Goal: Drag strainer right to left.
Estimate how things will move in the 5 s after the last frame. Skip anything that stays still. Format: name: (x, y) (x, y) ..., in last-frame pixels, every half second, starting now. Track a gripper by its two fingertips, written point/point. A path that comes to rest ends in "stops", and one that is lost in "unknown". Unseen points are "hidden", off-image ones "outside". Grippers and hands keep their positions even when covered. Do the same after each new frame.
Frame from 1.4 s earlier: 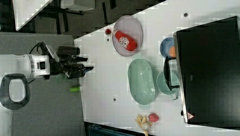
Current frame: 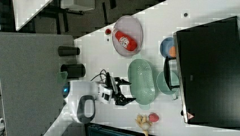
green oval strainer: (142, 82) (142, 82) (141, 81) (139, 81) (132, 83) (126, 84) (120, 83) (115, 82) (110, 82) (105, 83) (101, 84)
black robot gripper: (132, 84)/(136, 98) (136, 73)/(139, 88) (138, 71)/(141, 86) (138, 73)/(141, 87) (131, 74)/(134, 88) (125, 74)/(127, 88) (120, 74)/(121, 87) (115, 74)/(115, 87) (110, 74)/(111, 86) (106, 76)/(107, 88) (102, 77)/(103, 89)

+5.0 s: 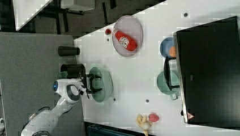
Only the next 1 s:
black robot gripper: (102, 77)/(102, 89) (101, 75)/(101, 87) (92, 75)/(93, 87)

